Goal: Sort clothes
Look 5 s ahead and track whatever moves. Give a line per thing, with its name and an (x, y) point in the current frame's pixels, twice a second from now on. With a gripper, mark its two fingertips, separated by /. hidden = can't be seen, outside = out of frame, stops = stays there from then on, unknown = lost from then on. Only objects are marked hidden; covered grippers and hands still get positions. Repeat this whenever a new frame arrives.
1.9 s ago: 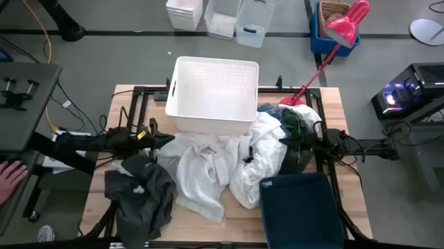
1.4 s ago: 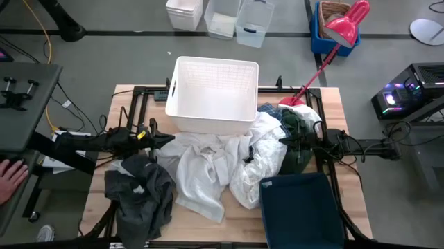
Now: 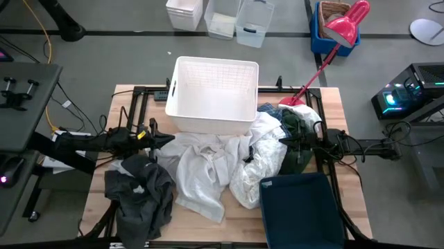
dark green garment: (296, 142) (296, 142) (296, 142) (296, 142) (296, 142) (296, 142) (296, 142) (296, 144) (296, 145) (294, 143) (289, 94)
right gripper: (279, 140)/(279, 142) (279, 140)/(279, 142) (307, 138)/(307, 140) (334, 137)/(335, 139) (271, 140)/(272, 142) (289, 136)/(292, 147) (293, 132)/(296, 153) (296, 134)/(297, 156) (294, 143)/(295, 150) (292, 135)/(293, 138) (317, 78)/(318, 82)

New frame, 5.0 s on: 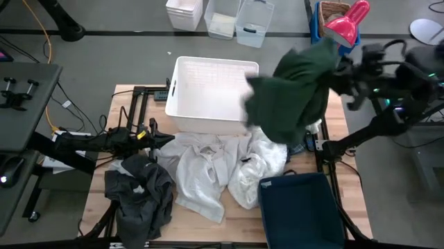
dark green garment: (289, 94) (289, 163) (296, 187) (303, 211) (297, 217) stops
right gripper: (317, 78)/(318, 82) (309, 146)/(310, 149) (306, 179)/(307, 183) (302, 213)/(305, 216) (290, 214)/(305, 225) (282, 156)/(288, 174) (275, 148)/(279, 168) (270, 140)/(275, 160) (284, 129)/(288, 149) (284, 128)/(289, 149) (285, 138)/(286, 141)

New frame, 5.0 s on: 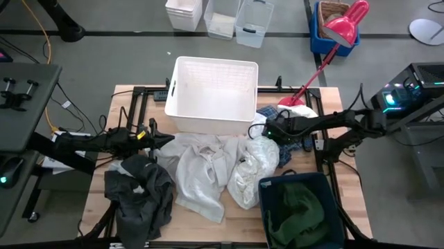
blue plaid garment: (283, 136) (283, 116) (267, 169) (289, 205) (300, 208) (302, 215) (298, 217) stops
right gripper: (285, 138)/(286, 141) (281, 118)/(282, 121) (286, 154)/(286, 157) (305, 190)/(306, 194) (319, 194)/(320, 198) (310, 206)/(312, 209) (293, 217)/(296, 220) (288, 219)/(294, 225) (286, 212)/(299, 224) (244, 191)/(248, 204) (193, 182)/(194, 196)

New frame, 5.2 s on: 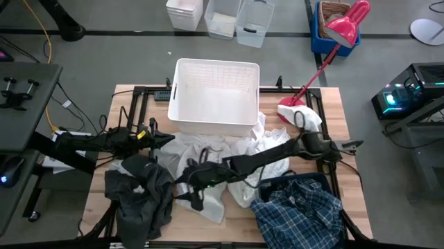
dark grey shirt: (139, 197) (139, 197) (142, 196) (166, 181) (310, 151) (315, 164) (319, 178) (317, 189) (311, 198) (305, 208) (302, 213)
right gripper: (173, 182)/(174, 198) (156, 184)/(158, 202) (157, 184)/(157, 187) (177, 149)/(178, 152) (344, 119)/(345, 122) (355, 142)/(356, 145) (367, 164)/(367, 168) (356, 182)/(357, 186) (331, 197)/(332, 200) (305, 212)/(308, 214) (299, 218)/(302, 220)

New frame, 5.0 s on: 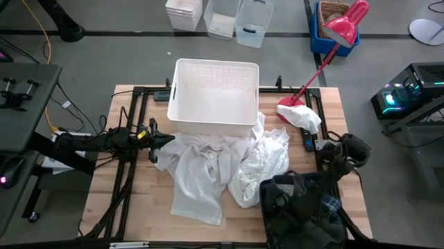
white collared shirt: (201, 172) (201, 172) (201, 172) (201, 172) (201, 163) (204, 120) (218, 71) (231, 48) (199, 71) (204, 61) (213, 76)
right gripper: (299, 218)/(302, 220) (298, 212)/(312, 221) (248, 187)/(257, 204) (207, 153)/(209, 172) (210, 148)/(211, 152) (218, 87)/(218, 91) (234, 24)/(233, 27) (236, 4)/(234, 7) (220, 16)/(218, 19) (218, 9)/(216, 12) (222, 39)/(220, 42)

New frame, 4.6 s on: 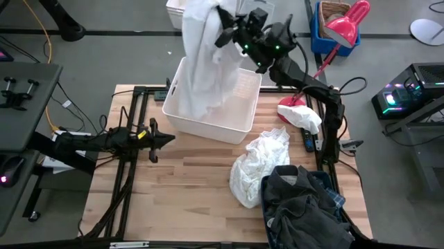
white collared shirt: (207, 57) (215, 81) (220, 103) (216, 110) stops
crumpled white garment: (258, 166) (258, 166) (258, 166) (258, 166) (258, 166) (257, 167) (256, 168) (244, 153) (223, 127) (202, 102) (195, 93)
right gripper: (219, 6)/(216, 9) (223, 47)/(221, 50) (228, 82)/(226, 89) (238, 109)/(235, 127) (249, 161)/(253, 179) (250, 166)/(253, 178) (251, 170)/(253, 176) (242, 152)/(243, 155) (226, 118)/(227, 121) (210, 84)/(211, 88) (215, 77)/(214, 84)

